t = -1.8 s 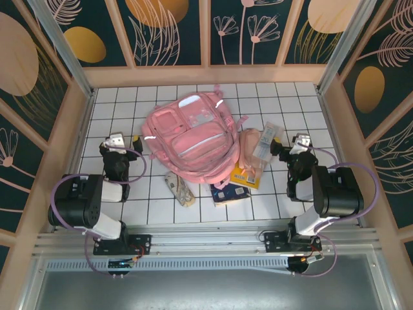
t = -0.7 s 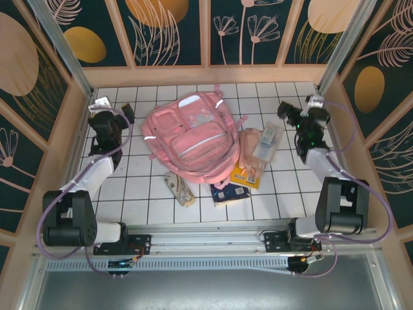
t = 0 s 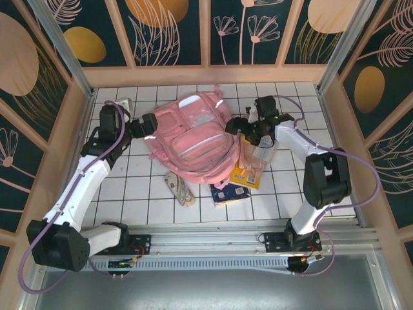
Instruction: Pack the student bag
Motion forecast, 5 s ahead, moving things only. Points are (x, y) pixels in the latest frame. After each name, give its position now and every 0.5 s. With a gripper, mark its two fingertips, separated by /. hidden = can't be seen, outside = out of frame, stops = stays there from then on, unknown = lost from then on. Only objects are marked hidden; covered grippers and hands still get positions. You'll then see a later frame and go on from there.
pink backpack: (192, 137) (192, 137) (192, 137) (192, 138) (191, 139) (188, 138) (185, 138) (182, 141) (180, 143) (180, 145) (181, 148)
robot's left gripper: (129, 124)/(151, 119) (158, 132)/(180, 134) (169, 130)/(191, 135) (195, 144)/(213, 158) (203, 147)/(218, 164) (210, 152)/(211, 153) (194, 143)/(194, 143) (190, 152)/(191, 153) (189, 154)/(190, 154) (182, 146)/(183, 146) (181, 149)/(181, 150)
robot's right gripper: (227, 132)/(241, 139) (228, 129)/(240, 135) (234, 139)/(236, 139) (232, 140)/(233, 140) (230, 141)/(231, 142) (230, 139)/(230, 139) (223, 133)/(232, 138) (222, 122)/(230, 127) (217, 131)/(224, 135) (229, 129)/(235, 128) (228, 140)/(230, 136)

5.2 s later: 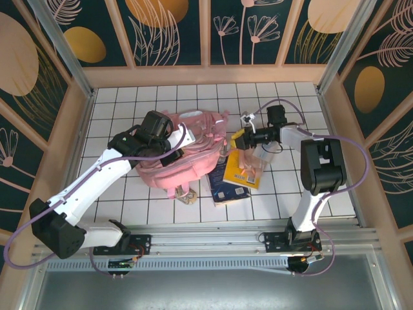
pink backpack: (181, 148) (180, 149) (179, 150) (181, 150) (183, 143) (185, 137) (185, 134) (189, 130) (191, 129) (197, 131) (203, 134)
robot's left gripper: (181, 149)/(181, 150) (179, 149)/(179, 150) (178, 150)/(179, 151) (183, 149)/(183, 150) (183, 141)/(183, 141) (186, 129)/(187, 129) (197, 116)/(198, 116) (204, 124)/(204, 124) (212, 117)/(213, 117) (198, 118)/(210, 118) (209, 109)/(229, 110)
robot's right gripper: (230, 143)/(232, 139) (221, 144)/(222, 140) (221, 145)/(221, 145) (222, 147)/(222, 146) (225, 152)/(225, 152) (214, 144)/(215, 144) (216, 131)/(217, 131) (216, 144)/(216, 144) (234, 135)/(234, 135) (212, 141)/(212, 141) (221, 154)/(222, 154)

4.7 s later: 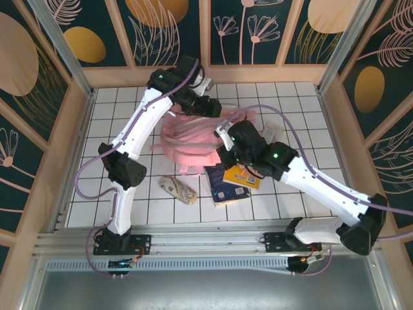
pink backpack: (201, 133) (205, 135) (210, 137) (205, 141) (195, 146) (194, 152) (195, 151) (196, 151) (192, 142) (192, 133) (194, 130)
robot's left gripper: (202, 115)/(217, 115) (219, 118)/(239, 122) (221, 130)/(230, 134) (221, 118)/(221, 118) (212, 104)/(212, 104) (198, 105)/(210, 106) (160, 147)/(180, 151) (159, 158)/(178, 163) (155, 160)/(179, 165) (159, 163)/(182, 161) (162, 160)/(179, 157)
robot's right gripper: (219, 150)/(219, 150) (224, 154)/(225, 154) (227, 154)/(227, 153) (221, 146)/(221, 146) (192, 174)/(193, 174) (201, 162)/(214, 161) (205, 168)/(218, 178) (207, 158)/(219, 167) (207, 150)/(208, 151) (198, 122)/(199, 123) (195, 117)/(195, 118)

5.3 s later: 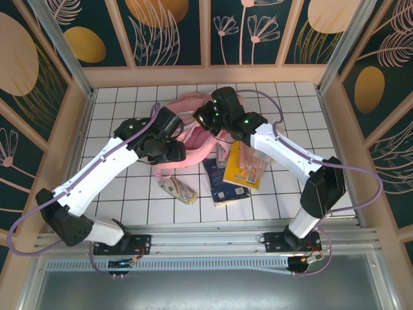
pink backpack: (194, 130) (194, 130) (192, 129) (191, 129) (197, 128) (199, 127) (202, 128) (203, 127) (204, 125) (202, 123) (205, 127)
robot's left gripper: (164, 159)/(180, 157) (167, 156)/(180, 155) (173, 152)/(177, 151) (169, 150)/(169, 150) (164, 143)/(164, 143) (167, 136)/(167, 136) (169, 138)/(169, 138) (169, 136)/(170, 136) (174, 127)/(175, 127) (176, 122)/(176, 122) (172, 124)/(173, 124)
robot's right gripper: (195, 117)/(195, 118) (194, 116)/(195, 117) (192, 113)/(193, 114) (194, 114)/(194, 114) (212, 120)/(213, 120) (194, 137)/(204, 126) (174, 169)/(181, 150) (181, 152)/(182, 149) (198, 150)/(202, 140) (189, 151)/(195, 137) (212, 144)/(212, 143)

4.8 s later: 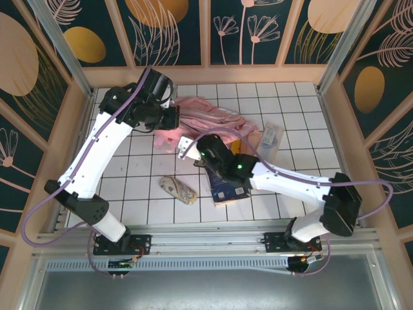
pink backpack: (204, 125) (208, 131) (219, 129) (215, 133) (209, 135) (210, 135) (210, 137) (212, 139) (212, 143) (213, 141) (208, 157)
clear plastic stationery case: (268, 143) (268, 143) (275, 144) (279, 145) stops
robot's left gripper: (174, 123)/(174, 123) (160, 134)/(161, 134) (167, 139)/(167, 139) (161, 121)/(161, 121) (163, 125)/(163, 125) (161, 130)/(162, 130) (162, 137)/(162, 137) (132, 141)/(134, 141) (130, 127)/(153, 122) (146, 147)/(167, 145) (163, 131)/(185, 142)
robot's right gripper: (196, 142)/(197, 141) (225, 140)/(226, 139) (231, 144)/(231, 143) (206, 156)/(215, 128) (180, 173)/(186, 146) (195, 154)/(196, 151) (207, 152)/(208, 148) (212, 161)/(213, 158) (207, 165)/(208, 162) (203, 162)/(204, 158) (210, 143)/(232, 129)

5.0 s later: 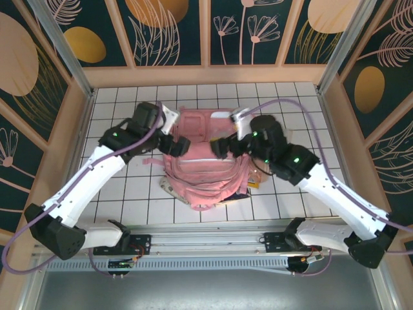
pink backpack: (208, 157) (208, 157) (208, 157) (206, 150) (204, 150) (202, 150) (201, 150) stops
robot's left gripper: (164, 132)/(186, 143) (198, 161)/(211, 182) (212, 164)/(223, 186) (220, 173)/(220, 174) (209, 164)/(209, 165) (204, 170)/(205, 170) (203, 172)/(204, 172) (202, 175)/(203, 175) (202, 175)/(202, 175) (213, 155)/(214, 155) (208, 130)/(208, 130)
robot's right gripper: (211, 141)/(233, 129) (252, 136)/(272, 147) (254, 138)/(272, 151) (253, 144)/(272, 156) (244, 143)/(262, 155) (245, 142)/(253, 148) (236, 135)/(241, 145) (235, 138)/(238, 149) (236, 145)/(237, 152) (236, 112)/(246, 130) (264, 153)/(277, 171)

